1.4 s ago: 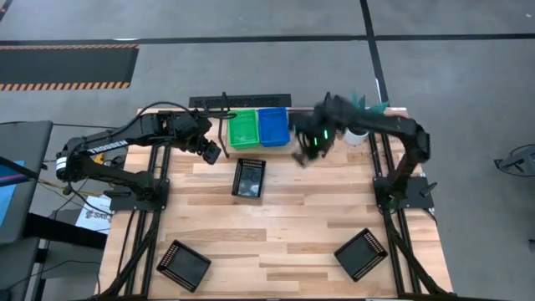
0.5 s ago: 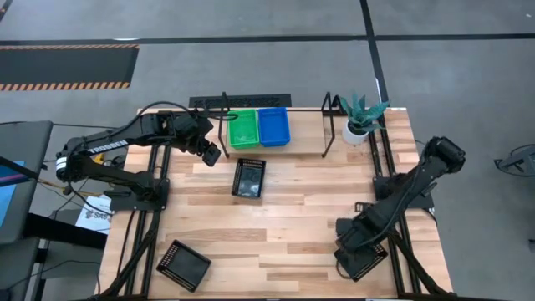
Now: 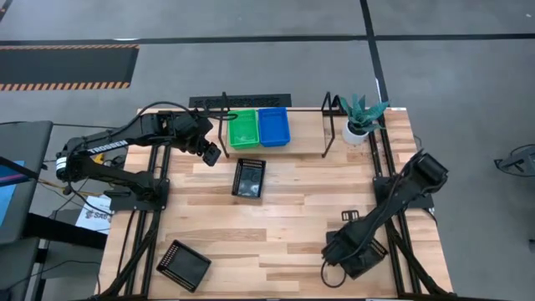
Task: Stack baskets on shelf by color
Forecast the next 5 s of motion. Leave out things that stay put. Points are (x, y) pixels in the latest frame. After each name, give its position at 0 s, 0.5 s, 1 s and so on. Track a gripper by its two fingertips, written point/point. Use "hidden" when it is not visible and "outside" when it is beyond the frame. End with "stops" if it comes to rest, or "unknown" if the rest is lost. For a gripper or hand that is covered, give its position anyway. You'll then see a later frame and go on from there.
black plastic basket: (361, 254) (362, 259) (364, 264) (364, 268) (364, 268) (366, 268) (318, 228) (291, 136) (299, 115) (302, 120) (304, 123)
robot's right gripper: (356, 243)/(355, 235) (332, 221)/(332, 220) (333, 201)/(334, 196) (356, 236)/(352, 221) (358, 259)/(352, 243) (360, 256)/(359, 250) (328, 222)/(328, 222) (300, 139)/(300, 139) (308, 118)/(309, 118) (318, 119)/(318, 119) (314, 127)/(314, 126)

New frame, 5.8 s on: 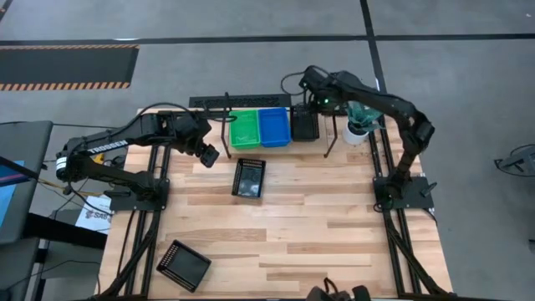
black plastic basket: (249, 178) (249, 178) (249, 178) (249, 178) (249, 178) (249, 178) (249, 178) (250, 175) (257, 165) (272, 150) (287, 135)
robot's left gripper: (206, 146)/(215, 154) (198, 151)/(207, 159) (197, 115)/(207, 122) (188, 94)/(200, 103) (186, 121)/(198, 130) (182, 71)/(187, 89) (204, 125)/(206, 141) (209, 138)/(215, 149) (200, 107)/(207, 115) (195, 96)/(205, 105) (206, 141)/(214, 148)
robot's right gripper: (312, 115)/(319, 113) (273, 149)/(278, 144) (242, 169)/(245, 161) (234, 161)/(236, 152) (229, 158)/(231, 147) (241, 179)/(243, 168) (246, 202)/(247, 192) (244, 199)/(244, 190) (252, 193)/(251, 185) (251, 190)/(251, 190) (277, 152)/(277, 152)

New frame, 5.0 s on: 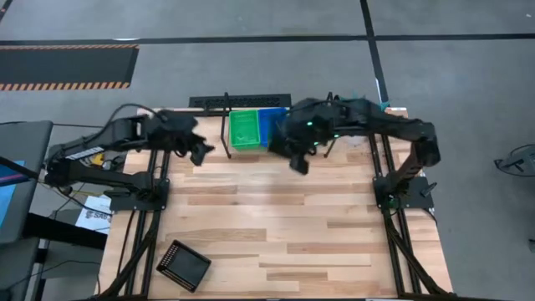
black plastic basket: (287, 135) (310, 102) (309, 102) (309, 113) (307, 116) (305, 119) (304, 122) stops
black plastic basket: (184, 266) (184, 266) (184, 266) (184, 266) (184, 266) (184, 266) (184, 266) (184, 266) (184, 266) (190, 252) (236, 220)
robot's left gripper: (206, 141)/(214, 148) (233, 131)/(228, 138) (220, 115)/(225, 122) (224, 129)/(231, 134) (223, 129)/(230, 134) (223, 131)/(230, 136) (222, 131)/(229, 137) (201, 176)/(207, 183) (174, 245)/(178, 254) (186, 244)/(187, 244) (251, 184)/(251, 184)
robot's right gripper: (277, 152)/(277, 152) (304, 124)/(304, 124) (302, 118)/(302, 117) (306, 129)/(306, 128) (299, 127)/(300, 126) (300, 133)/(300, 132) (300, 138)/(300, 135) (302, 138)/(303, 126) (303, 134)/(304, 122) stops

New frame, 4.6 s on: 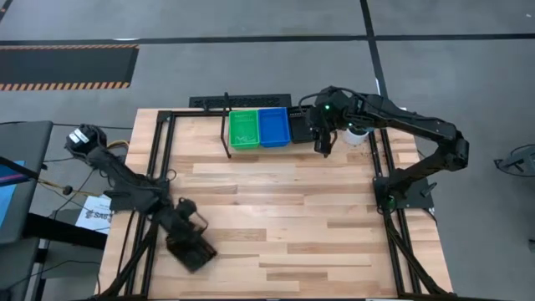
black plastic basket: (191, 248) (247, 212) (247, 212) (247, 212) (249, 209) (254, 177) (274, 123) (298, 106) (303, 117) (303, 119) (303, 122)
robot's left gripper: (194, 234)/(194, 234) (259, 183)/(259, 183) (245, 165)/(245, 165) (231, 151)/(232, 157) (228, 152)/(229, 158) (222, 148)/(223, 154) (210, 130)/(211, 136) stops
robot's right gripper: (306, 135)/(308, 123) (305, 139)/(306, 126) (287, 186)/(280, 174) (276, 215)/(265, 209) (271, 212)/(262, 208) (272, 213)/(271, 212) (287, 122)/(287, 122) (302, 126)/(302, 126) (309, 132)/(309, 132) stops

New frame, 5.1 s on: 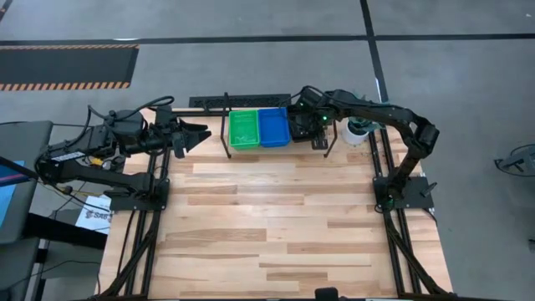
robot's left gripper: (207, 127)/(210, 132) (205, 117)/(208, 121) (204, 114)/(209, 122) (202, 130)/(204, 140) (207, 153)/(206, 161) (209, 163)/(208, 171) (208, 156)/(209, 165) stops
robot's right gripper: (309, 137)/(308, 129) (315, 127)/(315, 115) (342, 110)/(347, 98) (350, 142)/(350, 131) (356, 159)/(354, 149) (339, 177)/(336, 166) (334, 180)/(332, 169) stops

